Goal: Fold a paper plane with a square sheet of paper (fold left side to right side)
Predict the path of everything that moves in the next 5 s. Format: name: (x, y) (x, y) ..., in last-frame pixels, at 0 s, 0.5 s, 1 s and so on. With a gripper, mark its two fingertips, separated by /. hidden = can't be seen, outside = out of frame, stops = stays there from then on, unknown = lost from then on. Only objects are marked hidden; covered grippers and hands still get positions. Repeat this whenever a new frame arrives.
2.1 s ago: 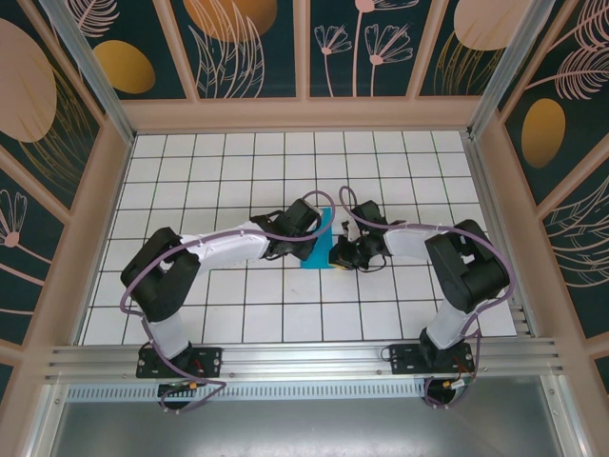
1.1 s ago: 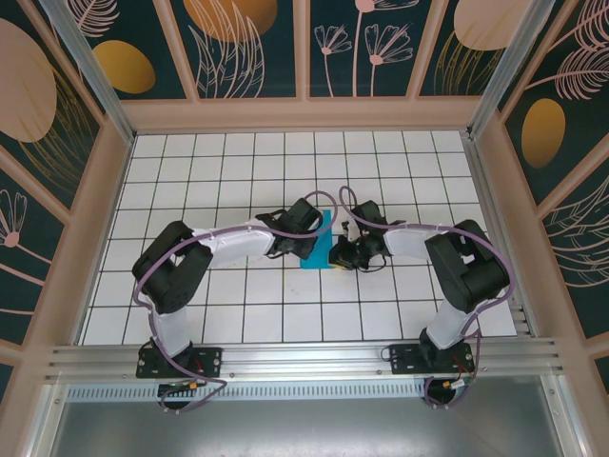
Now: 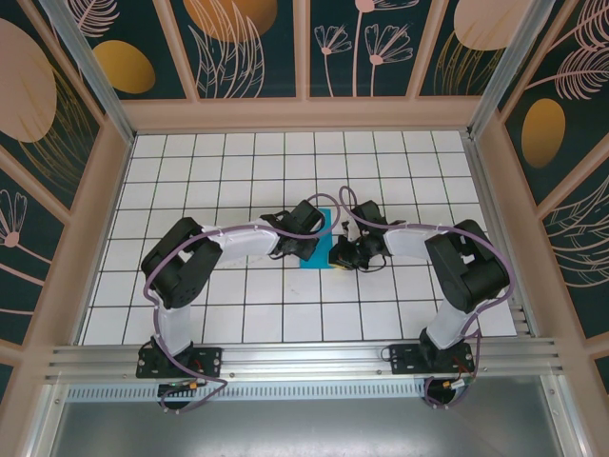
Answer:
robot's left gripper: (305, 241)/(307, 242) (306, 242)/(307, 243) (306, 242)/(308, 243) (307, 242)/(308, 243) (307, 243)/(308, 243) (306, 242)/(309, 244) (306, 225)/(316, 229) (318, 252)/(325, 255) (314, 258)/(320, 260) (311, 263)/(318, 265) (309, 267)/(315, 268)
robot's right gripper: (328, 262)/(330, 263) (329, 256)/(333, 258) (326, 237)/(329, 239) (315, 235)/(317, 236) (317, 241)/(319, 242) stops

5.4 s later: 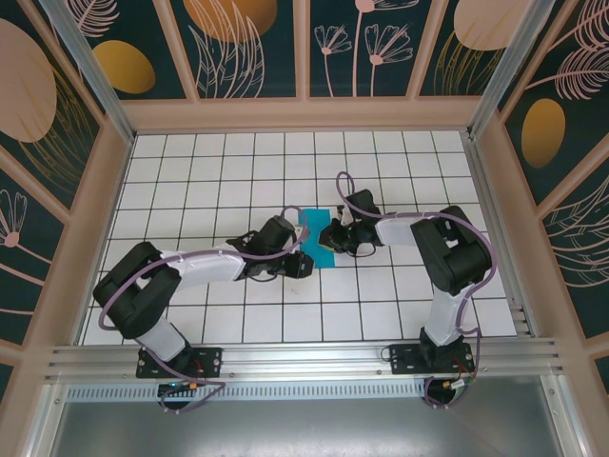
robot's left gripper: (307, 264)/(313, 265) (309, 258)/(315, 259) (308, 263)/(313, 264) (308, 263)/(313, 264) (308, 263)/(313, 264) (308, 263)/(313, 264) (308, 263)/(312, 264) (308, 263)/(312, 264) (304, 267)/(309, 267) (291, 268)/(298, 269) (292, 232)/(305, 231)
robot's right gripper: (318, 243)/(321, 244) (318, 243)/(321, 244) (318, 242)/(320, 244) (316, 240)/(317, 241) (307, 254)/(308, 254) (306, 251)/(307, 252) (310, 246)/(311, 247) (321, 235)/(323, 236) (323, 234)/(324, 235) (322, 233)/(324, 234) (327, 212)/(338, 215)

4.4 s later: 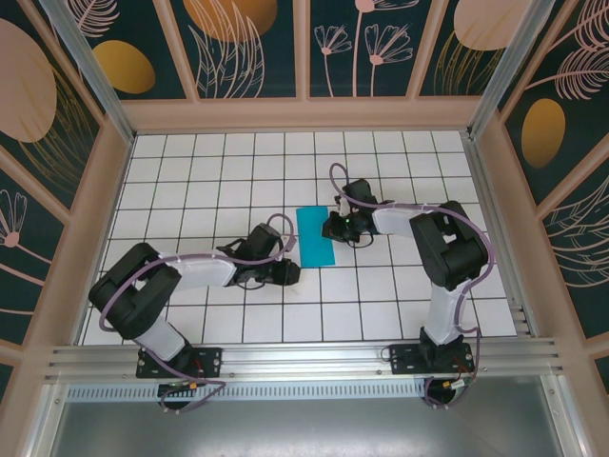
blue paper sheet: (315, 237) (317, 235) (318, 233) (317, 233) (317, 232) (317, 232) (316, 224) (317, 200) (315, 167) (309, 161) (305, 172)
robot's left gripper: (294, 273)/(300, 273) (289, 231)/(303, 230) (299, 233)/(312, 232) (309, 233)/(312, 233) (306, 230)/(308, 230) (303, 231)/(307, 230) (278, 215)/(299, 215) (269, 203)/(293, 199) (289, 191)/(299, 188) (300, 189)/(301, 188) (301, 190)/(301, 190)
robot's right gripper: (323, 234)/(324, 234) (325, 218)/(335, 220) (335, 220)/(346, 223) (339, 226)/(350, 229) (330, 228)/(343, 233) (314, 226)/(323, 229) (311, 226)/(313, 227) (324, 188)/(324, 189) (322, 162)/(322, 162) (315, 160)/(315, 160) (318, 163)/(321, 163)

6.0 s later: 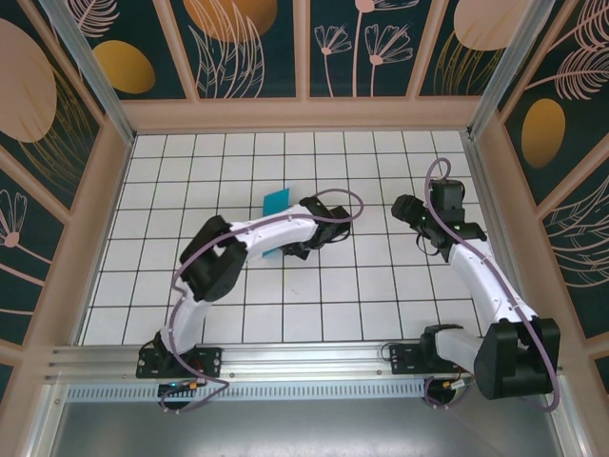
blue paper sheet: (276, 222) (282, 225) (282, 226) (281, 226) (281, 226) (281, 226) (282, 226) (282, 226) (285, 229) (289, 231) (289, 231)
robot's left gripper: (280, 240)/(281, 241) (288, 245)/(292, 248) (281, 235)/(303, 249) (286, 215)/(319, 223) (238, 219)/(261, 208) (244, 226)/(262, 214) (257, 227)/(270, 217) (268, 224)/(277, 217) (273, 223)/(273, 223) (278, 228)/(278, 228) (279, 228)/(279, 228)
robot's right gripper: (397, 205)/(417, 214) (398, 209)/(417, 218) (396, 211)/(415, 219) (360, 210)/(377, 216) (295, 209)/(307, 211) (282, 204)/(294, 206) (282, 206)/(293, 207) (282, 206)/(293, 208) (282, 208)/(295, 209) (288, 248)/(307, 233) (269, 274)/(286, 248)

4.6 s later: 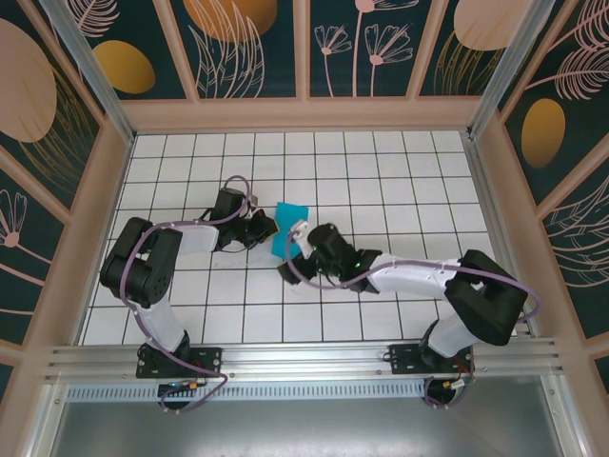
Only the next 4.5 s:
robot's left gripper: (279, 228)/(279, 228) (279, 228)/(279, 228) (279, 228)/(279, 228) (272, 231)/(279, 226) (269, 204)/(274, 200) (290, 216)/(295, 213) stops
robot's right gripper: (280, 264)/(300, 244) (268, 271)/(284, 245) (269, 250)/(275, 242) (274, 247)/(274, 246) (275, 249)/(275, 248) (275, 248)/(276, 248) (284, 243)/(284, 243) (292, 235)/(292, 234) stops

